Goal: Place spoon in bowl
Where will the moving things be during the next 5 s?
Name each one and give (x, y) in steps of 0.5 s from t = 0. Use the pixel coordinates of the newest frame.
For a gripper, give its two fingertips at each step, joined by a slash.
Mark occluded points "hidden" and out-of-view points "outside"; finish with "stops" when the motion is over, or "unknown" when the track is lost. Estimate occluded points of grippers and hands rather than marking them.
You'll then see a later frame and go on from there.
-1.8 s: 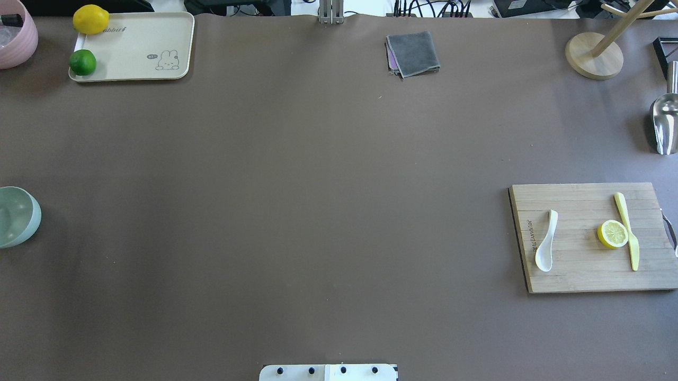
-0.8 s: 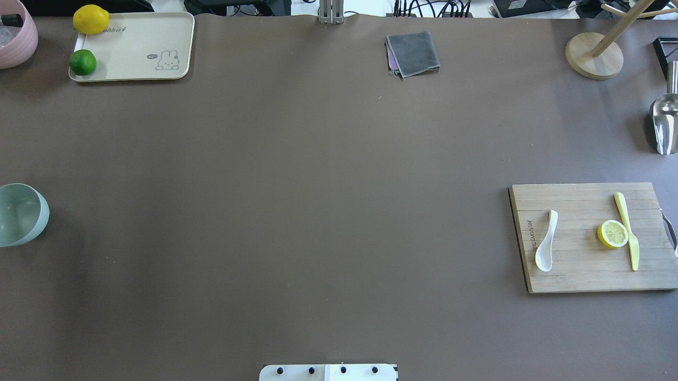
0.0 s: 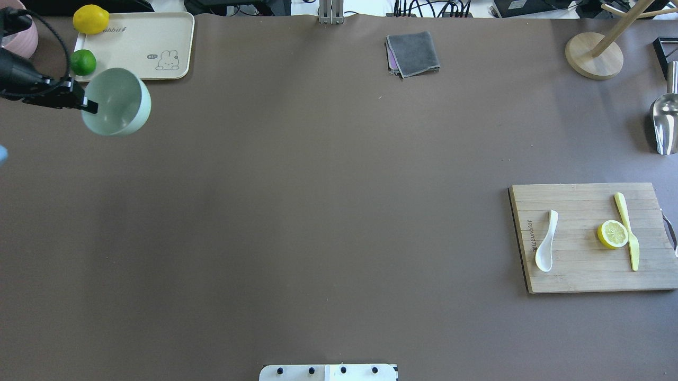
light green bowl: (117, 102) (255, 116) (323, 179) (322, 199) (318, 204) stops
robot's left gripper: (95, 111)/(96, 111) (243, 128)/(244, 128) (297, 185)/(298, 184) (295, 204)/(297, 204) (291, 209)/(293, 209) (277, 208)/(306, 208) (255, 183)/(294, 182) (193, 140)/(232, 144) (159, 124)/(198, 132) (156, 126)/(193, 134) (154, 129)/(191, 137)
robot's right gripper: outside outside outside outside outside outside (664, 123)/outside (638, 151)/outside (622, 172)/(665, 187) (599, 195)/(642, 211) (572, 211)/(614, 226)

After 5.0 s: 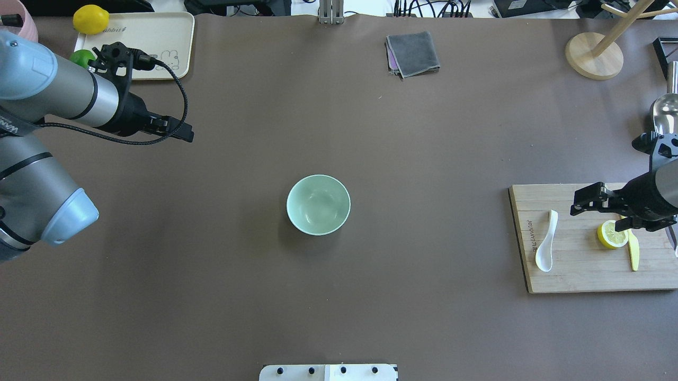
white soup spoon: (547, 242) (547, 242) (547, 242) (547, 242) (547, 242) (547, 242) (543, 236) (517, 210) (451, 165) (381, 140) (347, 163)
robot's left gripper: (154, 129)/(191, 137) (151, 131)/(188, 139) (149, 132)/(186, 140) (149, 133)/(186, 140) (149, 133)/(186, 140) (149, 133)/(185, 141) (149, 133)/(186, 141) (145, 133)/(182, 140) (101, 130)/(138, 139) (53, 123)/(92, 132) (35, 123)/(76, 130)
robot's right gripper: (572, 211)/(614, 226) (544, 209)/(583, 224) (531, 217)/(570, 231) (531, 220)/(570, 235) (534, 223)/(565, 235) (537, 226)/(561, 235) (540, 225)/(547, 228) (523, 191)/(530, 195) (459, 141)/(466, 144) (379, 120)/(386, 123) (341, 144)/(349, 145)

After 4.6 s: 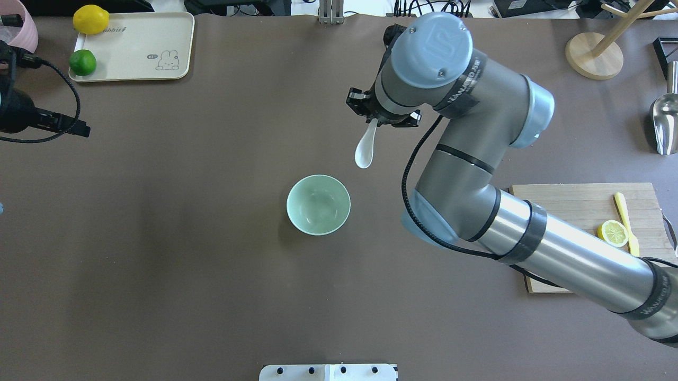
white soup spoon: (368, 138) (342, 169) (334, 185) (325, 193) (321, 194) stops
robot's left gripper: (47, 123)/(87, 132) (34, 122)/(75, 130) (36, 121)/(77, 129) (35, 123)/(76, 130) (33, 125)/(74, 132) (33, 125)/(74, 132) (29, 121)/(70, 129) outside/(33, 131) outside outside outside
robot's right gripper: (368, 121)/(376, 123) (339, 150)/(347, 151) (334, 168)/(341, 169) (322, 174)/(330, 175) (316, 175)/(324, 176) (307, 179)/(328, 180) (298, 149)/(341, 154) (380, 105)/(426, 107) (521, 101)/(565, 95) (649, 137)/outside outside

